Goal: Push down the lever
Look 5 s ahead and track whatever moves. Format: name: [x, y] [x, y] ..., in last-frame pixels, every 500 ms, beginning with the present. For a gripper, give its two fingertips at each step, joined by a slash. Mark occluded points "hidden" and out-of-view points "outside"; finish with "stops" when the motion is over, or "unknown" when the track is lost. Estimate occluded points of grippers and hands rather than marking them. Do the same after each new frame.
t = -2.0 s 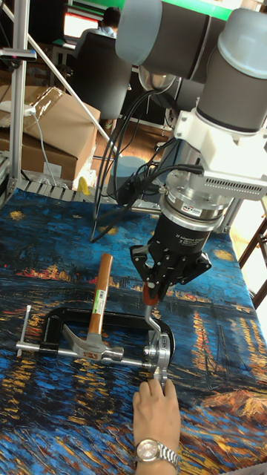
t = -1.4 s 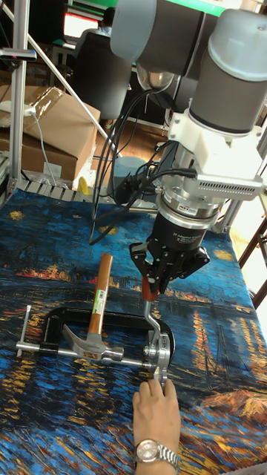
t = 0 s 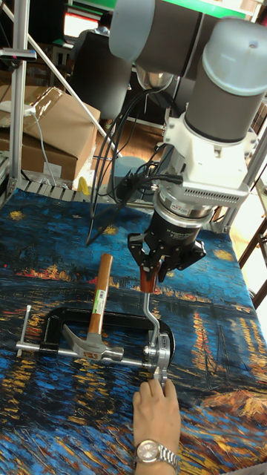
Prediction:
metal lever with red-brown handle: [149, 299] [148, 297] [147, 296] [146, 295] stops
black two-finger gripper: [149, 280]/[161, 282] [146, 278]/[158, 279] [146, 276]/[156, 277] [146, 274]/[155, 275] [145, 272]/[152, 273] [144, 270]/[151, 271] [142, 267]/[152, 268] [140, 264]/[154, 265] [140, 263]/[150, 265] [140, 263]/[146, 264] [140, 265]/[146, 266]

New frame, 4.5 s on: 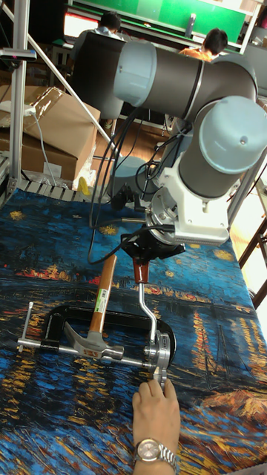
metal lever with red-brown handle: [144, 293] [144, 294] [144, 295] [143, 295] [142, 296] [142, 296] [142, 296] [142, 296] [142, 296] [141, 298] [139, 303]
black two-finger gripper: [140, 263]/[146, 264] [140, 265]/[146, 266] [140, 268]/[146, 269] [140, 268]/[145, 269] [140, 269]/[145, 270] [140, 269]/[145, 271] [141, 270]/[146, 271] [140, 270]/[145, 271] [139, 268]/[144, 270] [138, 272]/[142, 273] [135, 281]/[140, 282]

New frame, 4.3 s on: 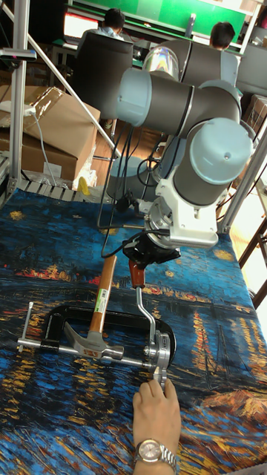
metal lever with red-brown handle: [142, 296] [140, 301] [138, 306] [137, 309] stops
black two-finger gripper: [139, 268]/[144, 269] [136, 277]/[141, 278] [134, 286]/[138, 288] [133, 292]/[137, 293] [134, 291]/[139, 292] [136, 290]/[141, 291] [147, 293]/[152, 295] [154, 297]/[159, 298] [148, 302]/[153, 304] [141, 308]/[147, 309] [132, 307]/[137, 309]

